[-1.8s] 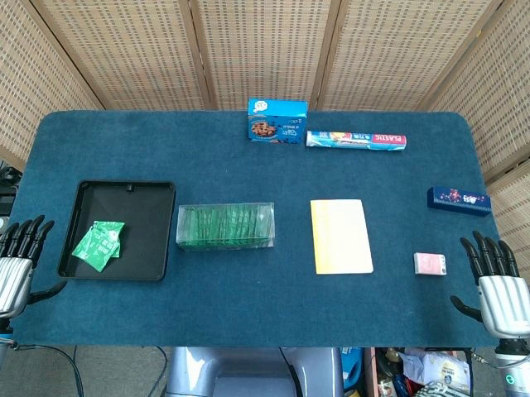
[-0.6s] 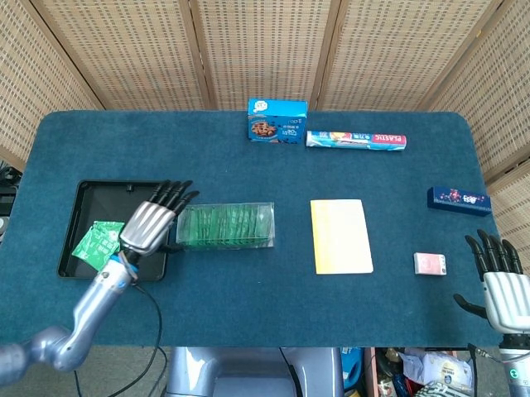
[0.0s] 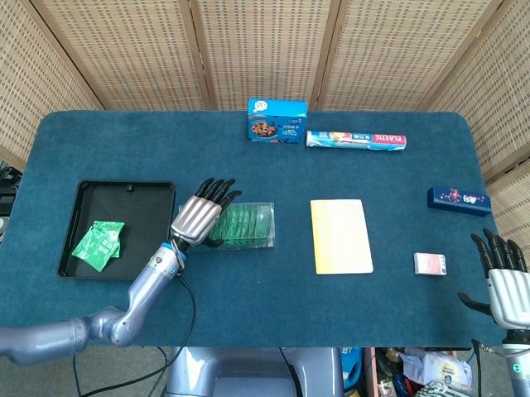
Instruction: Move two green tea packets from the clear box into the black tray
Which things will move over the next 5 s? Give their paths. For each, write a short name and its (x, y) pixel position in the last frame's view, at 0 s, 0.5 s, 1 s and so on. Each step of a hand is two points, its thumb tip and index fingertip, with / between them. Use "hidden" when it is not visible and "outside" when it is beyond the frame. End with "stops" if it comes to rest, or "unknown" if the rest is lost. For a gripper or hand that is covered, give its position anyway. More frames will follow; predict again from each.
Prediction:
clear plastic box with hinged lid: (225, 226) (225, 226) (225, 226) (226, 224) (226, 224) (226, 222) (226, 215) (225, 216) (226, 212) (223, 206) (220, 200)
green tea packet: (234, 226) (234, 226) (234, 226) (234, 226) (234, 226) (234, 225) (234, 224) (234, 218) (234, 222) (232, 213) (230, 210)
left robot hand: (223, 241)/(241, 193) (225, 243)/(243, 195) (226, 244)/(243, 198) (227, 233)/(241, 197) (223, 222)/(234, 196) (218, 207)/(226, 189) (212, 193)/(218, 177) (210, 194)/(212, 186) (209, 193)/(210, 185) (201, 189)/(191, 180) (181, 175)/(167, 170)

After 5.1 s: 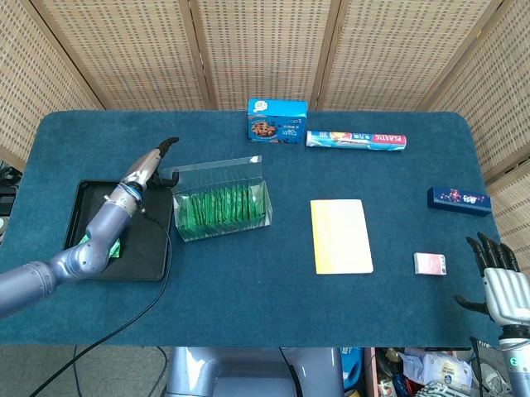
left robot hand: (176, 172)/(162, 168) (157, 166)/(139, 170) (161, 174)/(147, 170) (172, 189)/(171, 180) (193, 207)/(204, 200) (203, 211)/(211, 203) (210, 209)/(219, 198) (220, 207)/(230, 196) (226, 209)/(236, 198) (228, 212)/(237, 201) (231, 212)/(237, 205)

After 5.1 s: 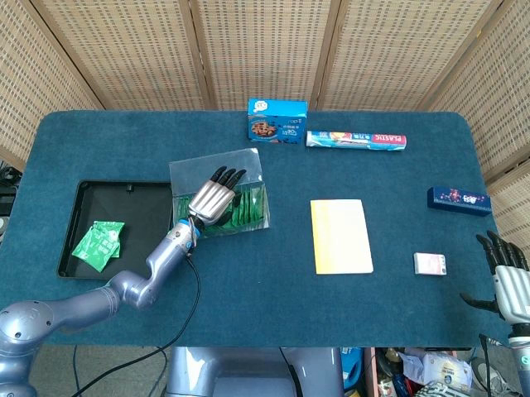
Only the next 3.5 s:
green tea packet: (232, 210) (233, 211) (232, 209) (230, 206) (215, 192) (159, 191) (84, 230) (68, 256)
left robot hand: (231, 213)/(237, 206) (233, 211)/(236, 207) (233, 206)/(237, 202) (230, 196)/(234, 193) (213, 181)/(216, 178) (155, 183)/(159, 178) (86, 219)/(83, 204) (77, 243)/(65, 205)
right robot hand: (460, 294)/(477, 235) (461, 294)/(478, 235) (461, 294)/(477, 235) (460, 295)/(476, 235) (459, 295)/(474, 236) (457, 296)/(471, 237) (452, 299)/(465, 239) (450, 299)/(463, 240)

